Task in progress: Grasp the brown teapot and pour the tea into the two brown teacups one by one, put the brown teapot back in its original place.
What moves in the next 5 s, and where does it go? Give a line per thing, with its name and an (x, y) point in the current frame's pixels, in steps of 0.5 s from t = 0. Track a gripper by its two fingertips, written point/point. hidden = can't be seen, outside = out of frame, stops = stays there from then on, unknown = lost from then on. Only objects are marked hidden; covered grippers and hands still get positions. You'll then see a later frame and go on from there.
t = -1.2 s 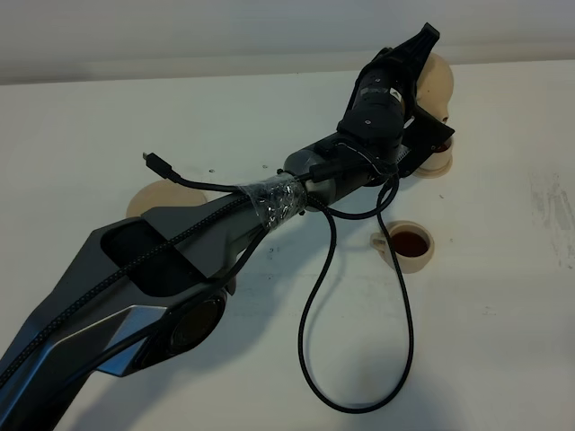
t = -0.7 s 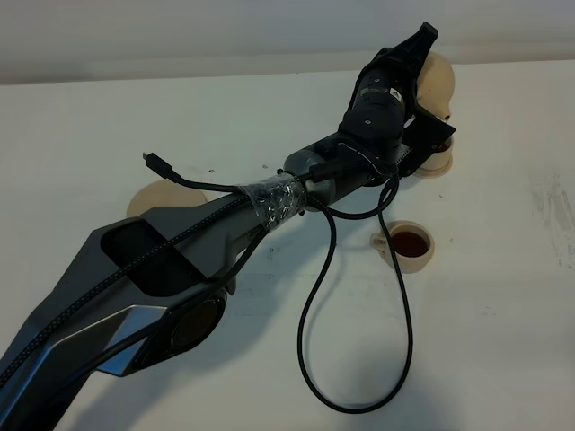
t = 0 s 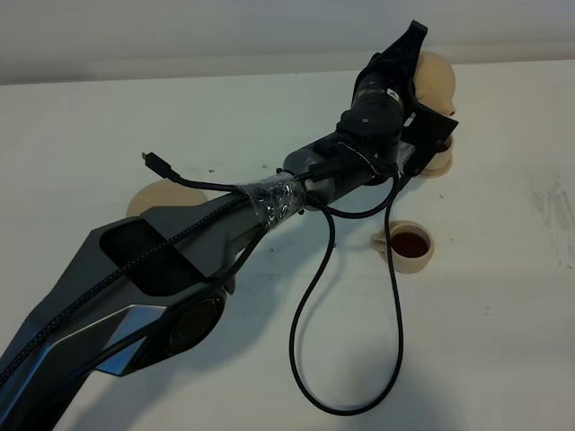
brown teapot: (425, 84) (429, 54) (398, 74) (373, 126) (370, 149) (355, 123) (278, 98) (183, 152) (175, 179) (167, 196) (160, 199)
black robot gripper: (389, 66)/(398, 60) (390, 49)/(399, 42) (360, 83)/(368, 85) (330, 141)/(340, 149) (325, 165)/(336, 173) (310, 146)/(323, 154) (235, 130)/(249, 138) (146, 187)/(160, 194) (144, 213)/(158, 219) (142, 230)/(156, 234) (132, 234)/(146, 238)

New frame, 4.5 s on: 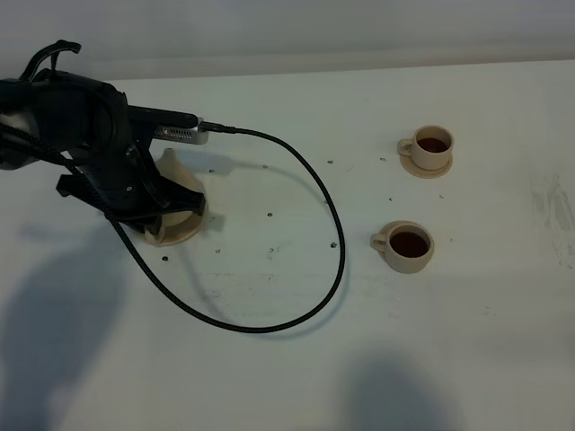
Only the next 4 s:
black robot gripper: (142, 230)/(156, 234) (132, 234)/(146, 238) (104, 236)/(156, 245) (47, 358)/(84, 361) (13, 429)/(40, 429) outside outside outside outside

